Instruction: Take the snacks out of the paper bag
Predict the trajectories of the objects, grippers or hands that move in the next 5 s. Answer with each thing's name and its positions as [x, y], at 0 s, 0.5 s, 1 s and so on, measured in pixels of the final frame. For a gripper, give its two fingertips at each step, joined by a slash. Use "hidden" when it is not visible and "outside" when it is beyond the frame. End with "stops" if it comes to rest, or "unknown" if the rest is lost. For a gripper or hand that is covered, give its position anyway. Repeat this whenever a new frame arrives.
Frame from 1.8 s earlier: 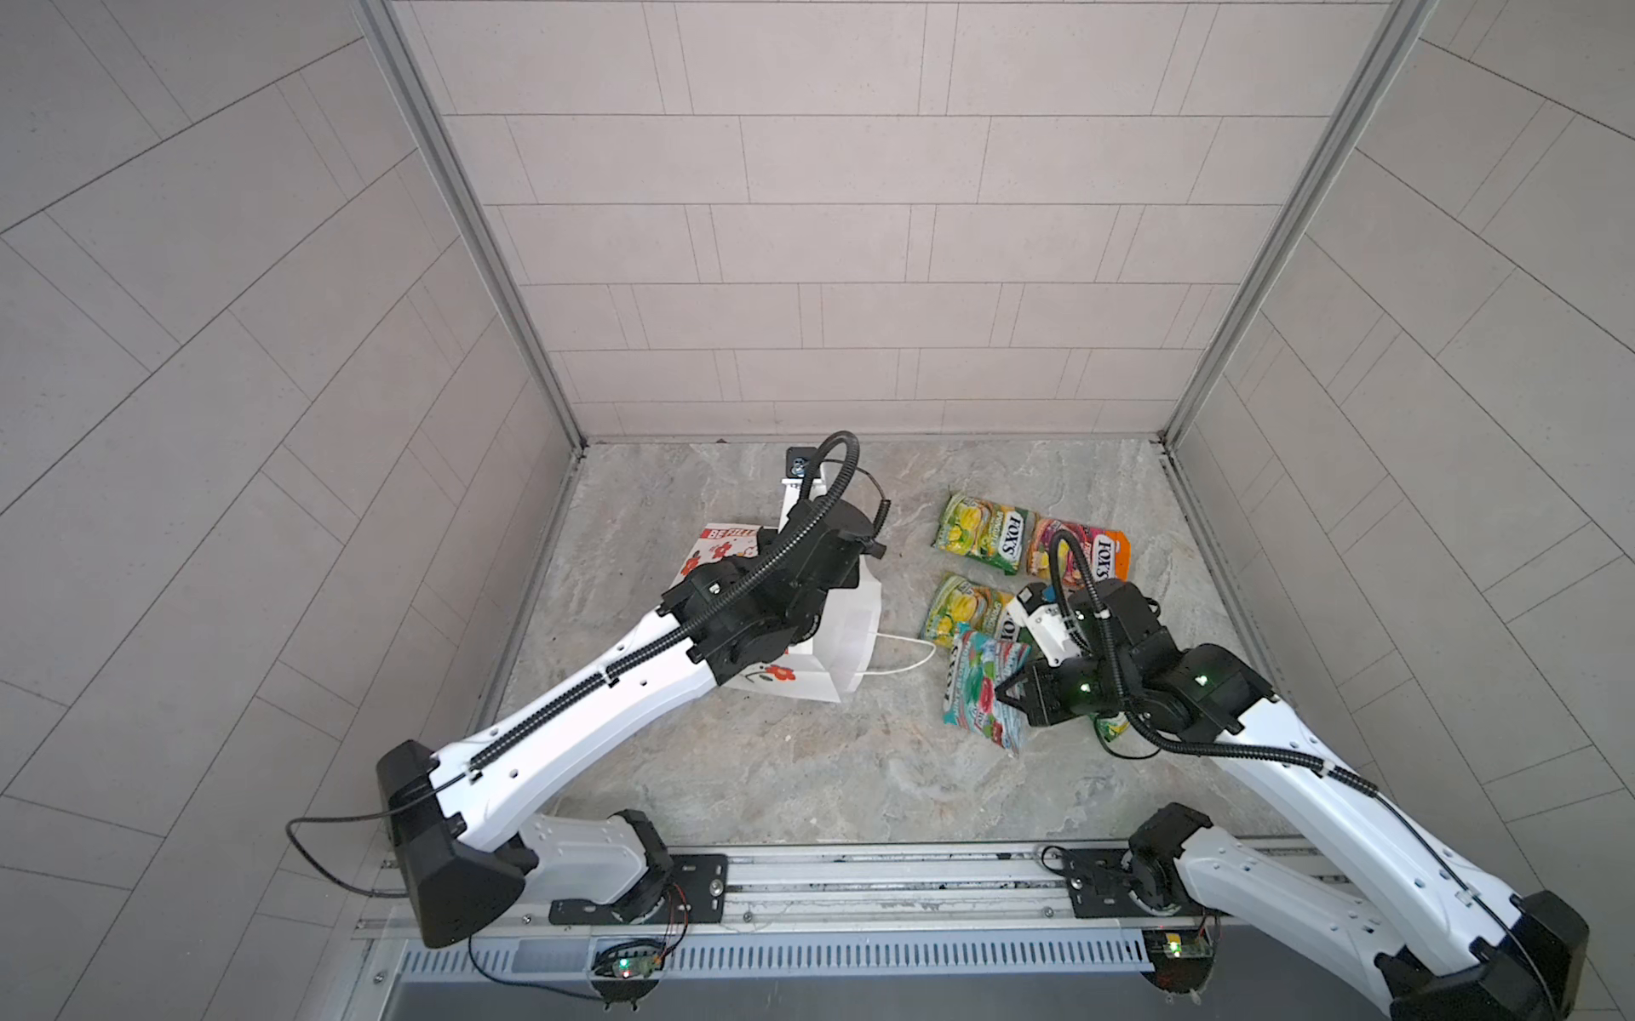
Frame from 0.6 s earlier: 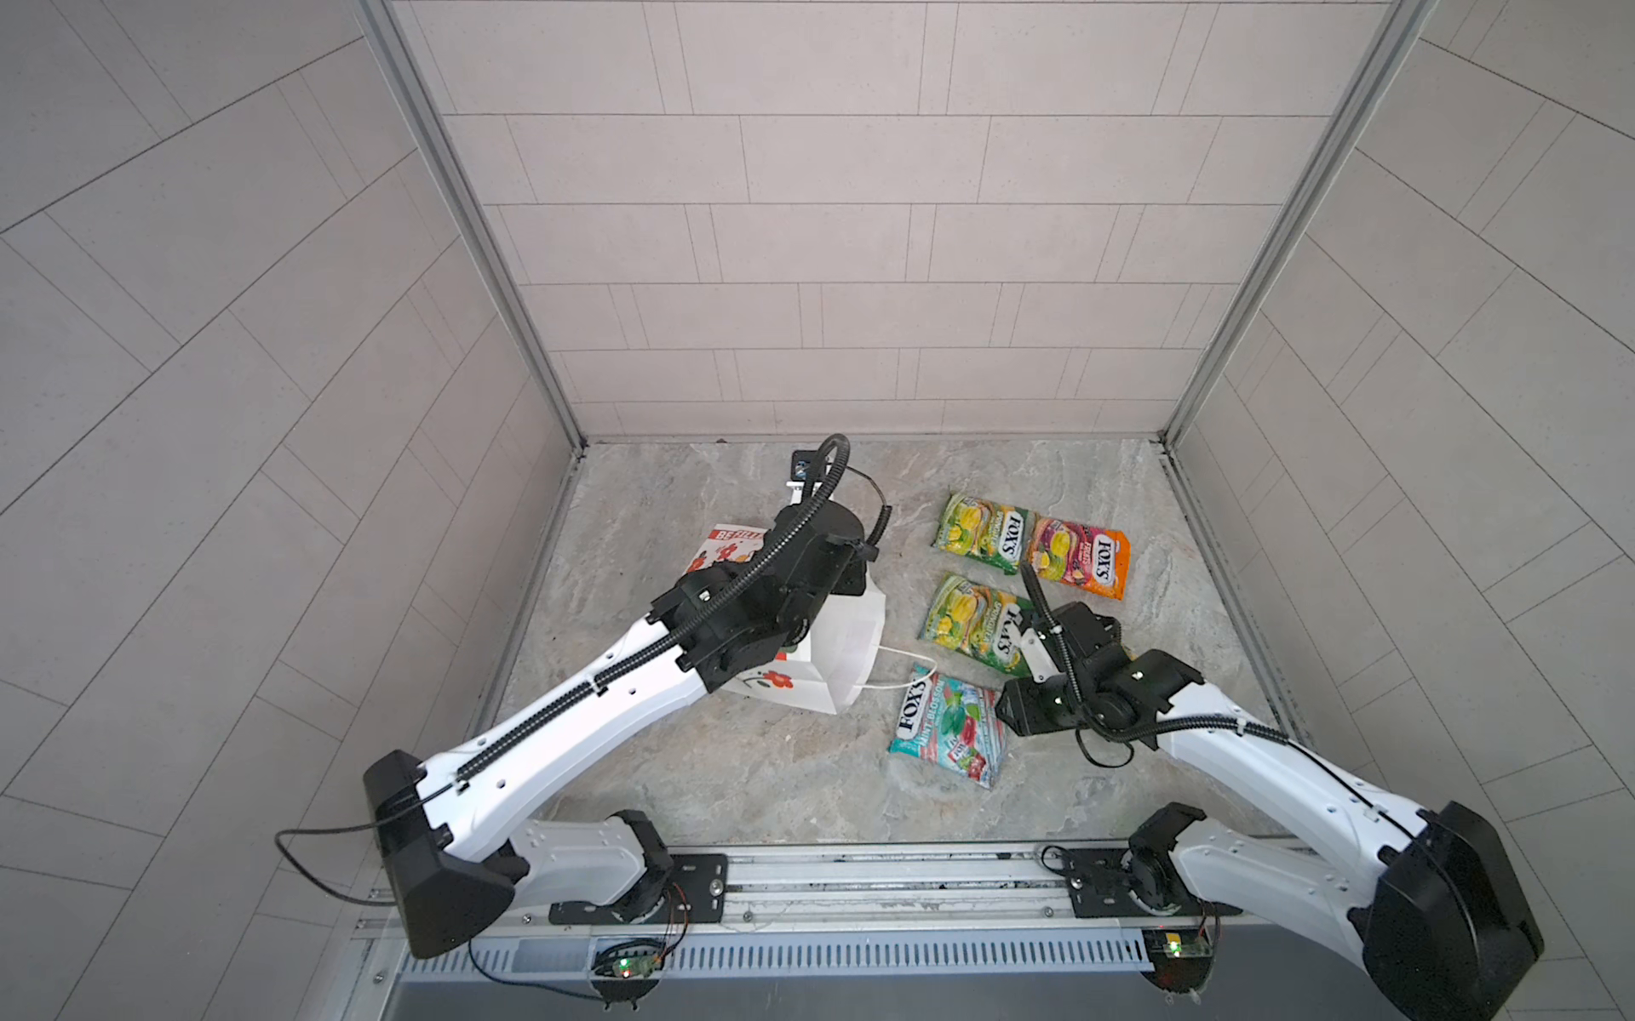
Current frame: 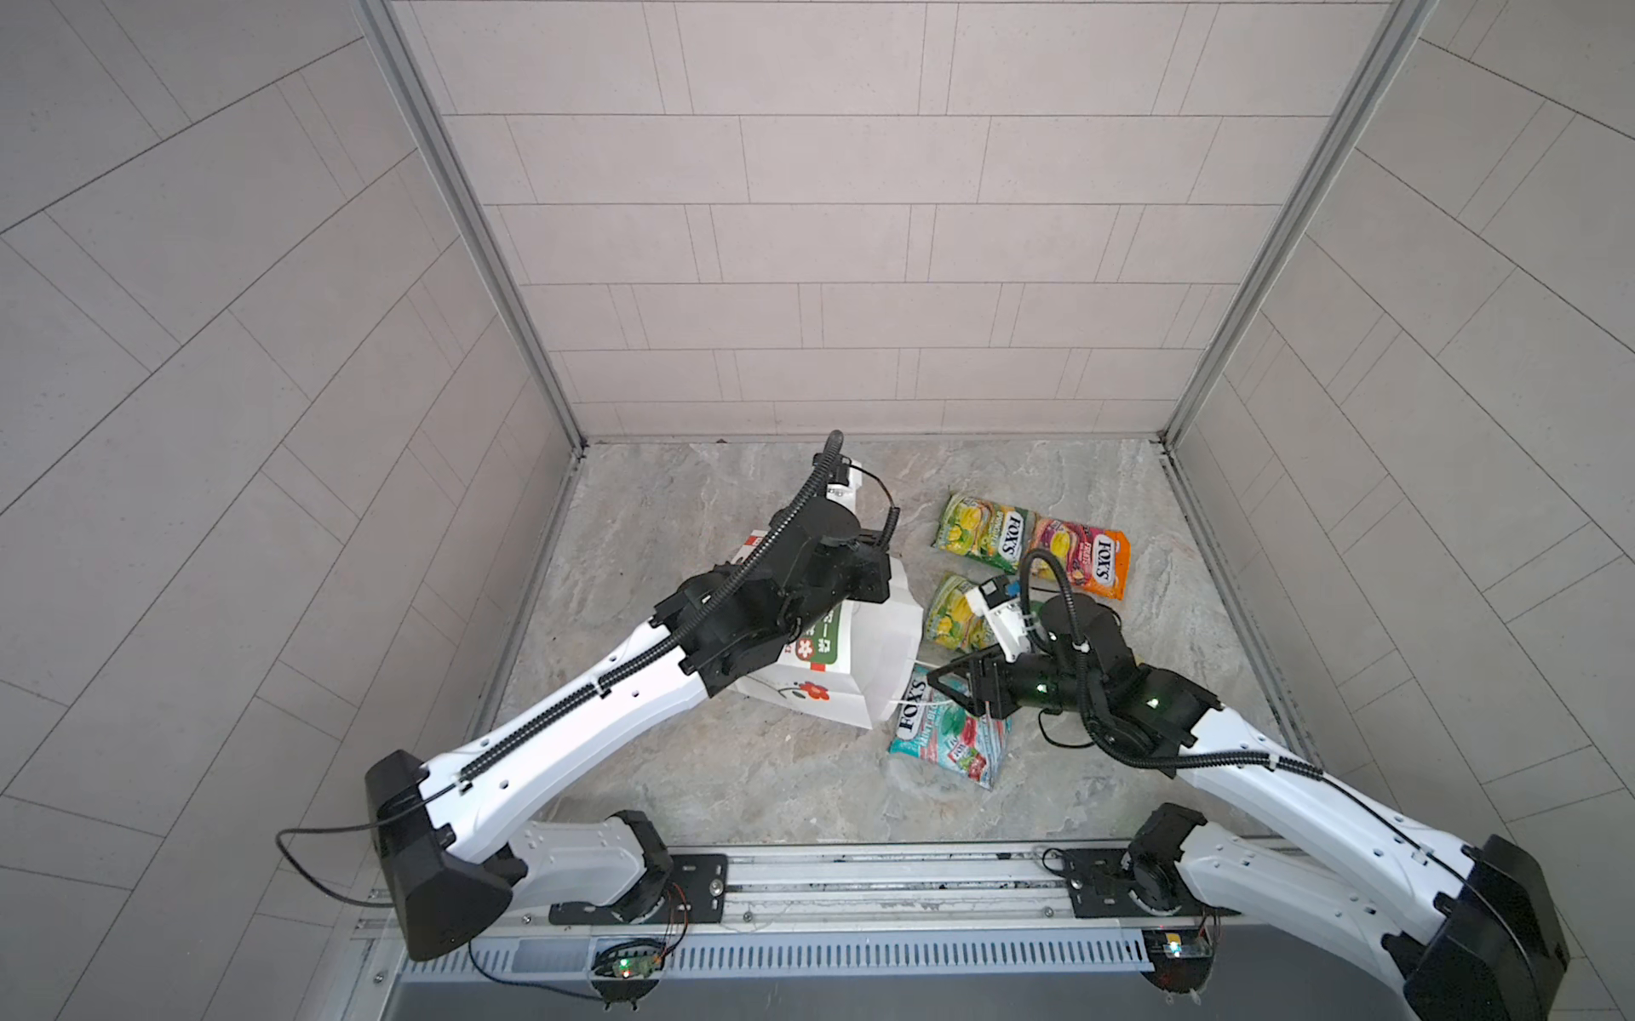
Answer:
white paper bag with flower print: [815, 628] [822, 633] [825, 636] [825, 636] [827, 625] [825, 625] [818, 627] [799, 635] [788, 637] stops
teal Fox's candy packet: hidden hidden hidden hidden hidden hidden hidden [858, 629] [876, 616] [902, 593] [921, 572]
left gripper: [884, 567]/[889, 559] [889, 563]/[894, 555] [893, 559]/[898, 552] [897, 556]/[902, 549] [896, 557]/[901, 549] [879, 560]/[884, 552] [865, 563]/[870, 555] [861, 567]/[866, 559] [859, 567]/[864, 559] [851, 569]/[856, 561] [830, 572]/[835, 564]
right gripper: [961, 707]/[927, 674] [906, 703]/[885, 676] [881, 692]/[866, 665] [874, 676]/[861, 648] [865, 657]/[858, 630] [860, 648]/[857, 627] [856, 638]/[856, 623] [861, 624]/[861, 614] [879, 608]/[880, 601] [908, 588]/[910, 580] [926, 566]/[927, 558]

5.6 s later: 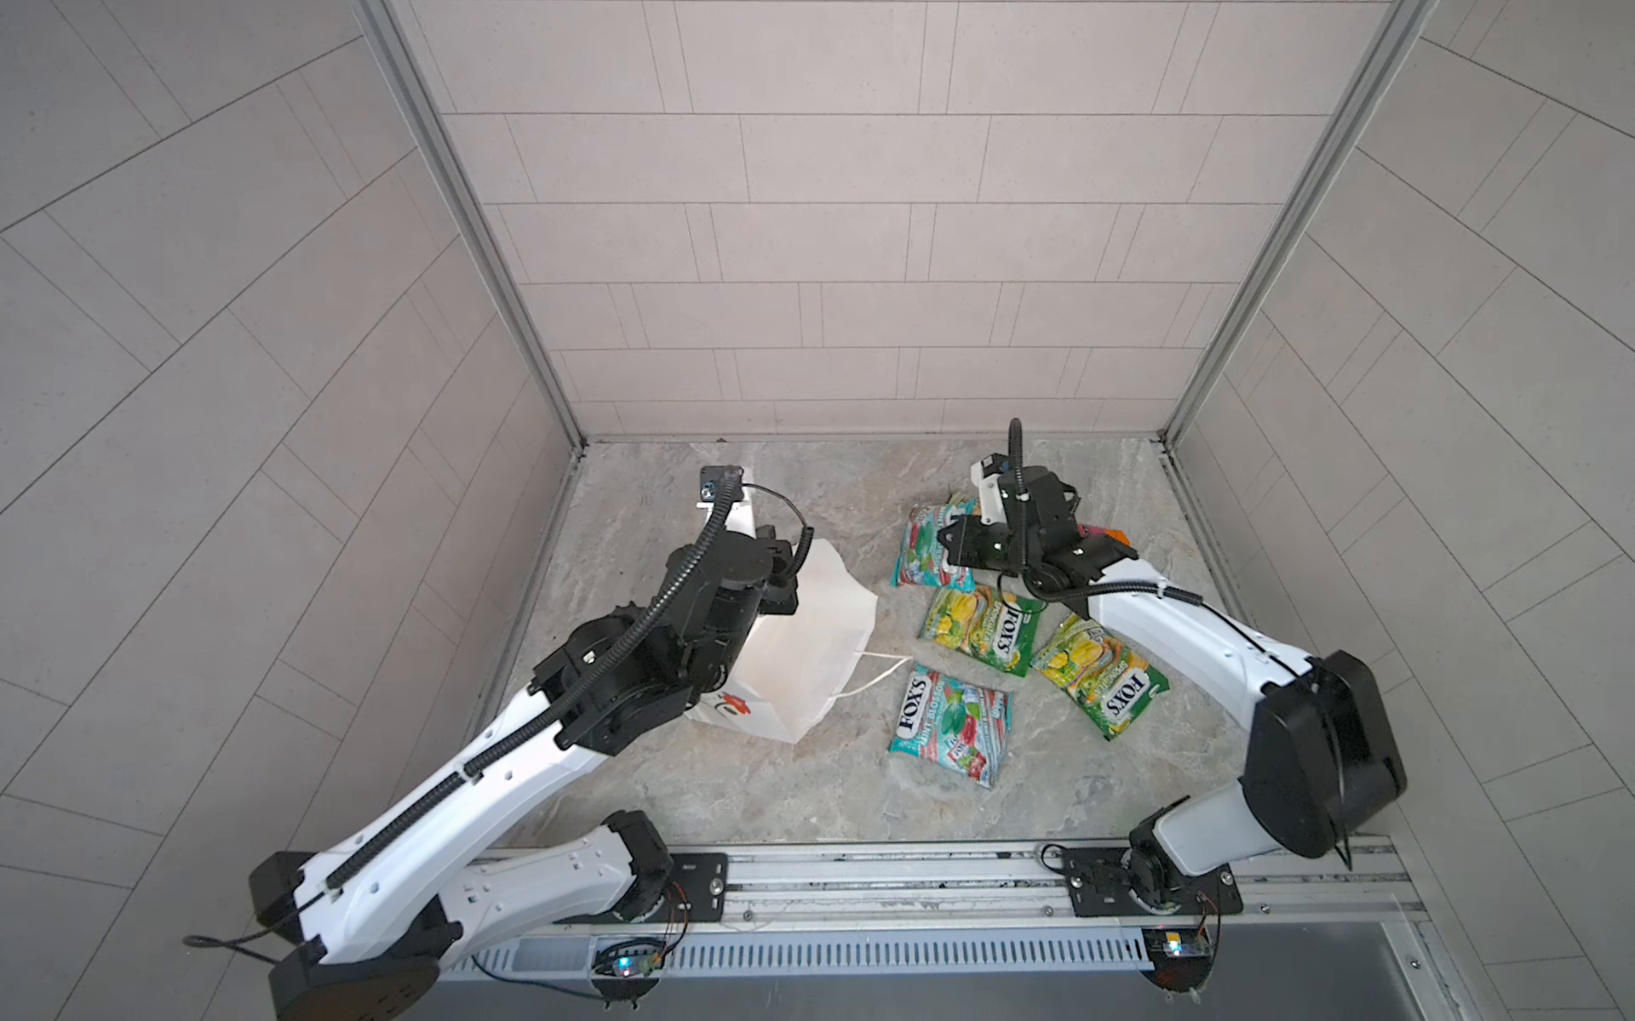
white paper bag with flower print: [774, 638] [779, 641] [779, 641] [796, 639] [840, 629] [862, 621] [859, 612] [824, 608] stops
teal Fox's candy packet: [938, 546] [889, 536] [881, 539] [888, 545] [892, 546] [892, 546] hidden [894, 546] stops
left gripper: [794, 577]/[800, 569] [797, 579]/[802, 572] [800, 582]/[805, 574] [812, 578]/[818, 570] [836, 553]/[841, 546] [845, 527]/[850, 520] [822, 511]/[827, 503] [765, 502]/[770, 492] [746, 500]/[749, 471] [703, 517]/[696, 473] [667, 555]/[637, 517]
right gripper: [938, 539]/[938, 531] [889, 528]/[892, 523] [886, 533]/[886, 526] [908, 523]/[914, 509] [951, 514]/[961, 498] [986, 516]/[996, 501] [994, 519]/[1004, 503] [996, 520]/[1006, 505] [1016, 526]/[1026, 507] [1061, 541]/[1083, 519] [1100, 557]/[1159, 543]

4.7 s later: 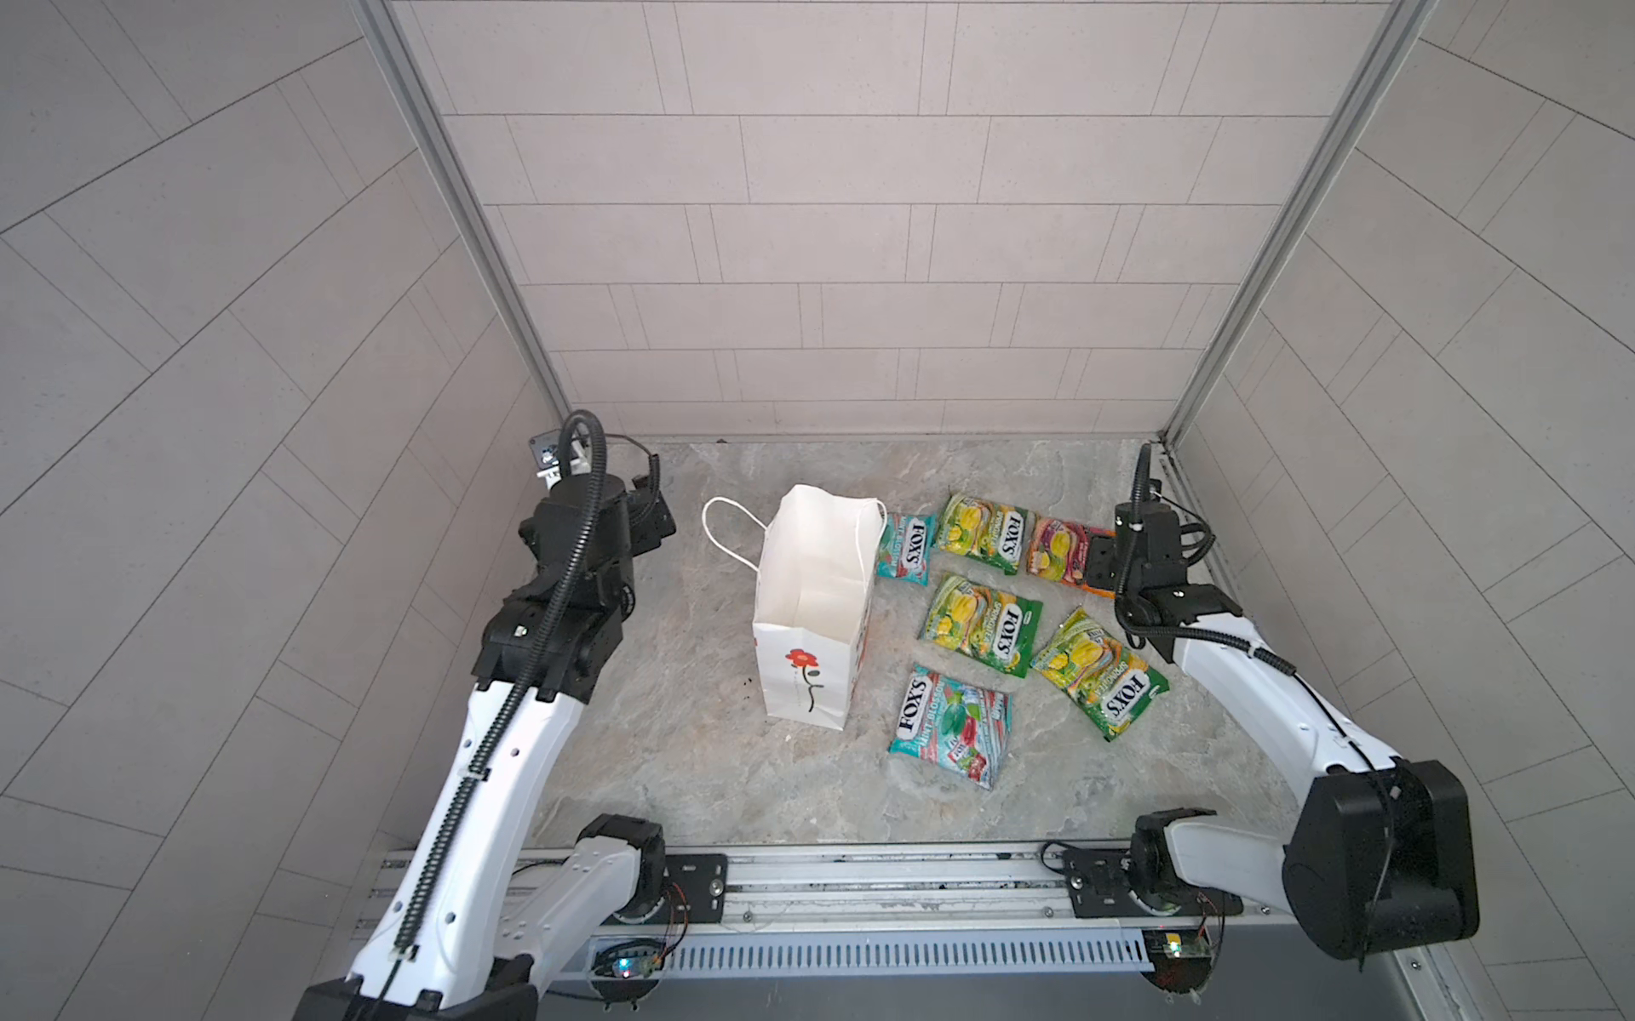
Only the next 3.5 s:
left gripper: [669, 531]/[654, 485] [670, 574]/[623, 549] [684, 600]/[604, 604] [700, 590]/[608, 598] [711, 580]/[616, 589] stops
right gripper: [1091, 551]/[1124, 528] [1104, 567]/[1179, 562] [1103, 592]/[1194, 603] [1090, 598]/[1187, 609] [1079, 593]/[1173, 607] [1070, 583]/[1164, 599] stops

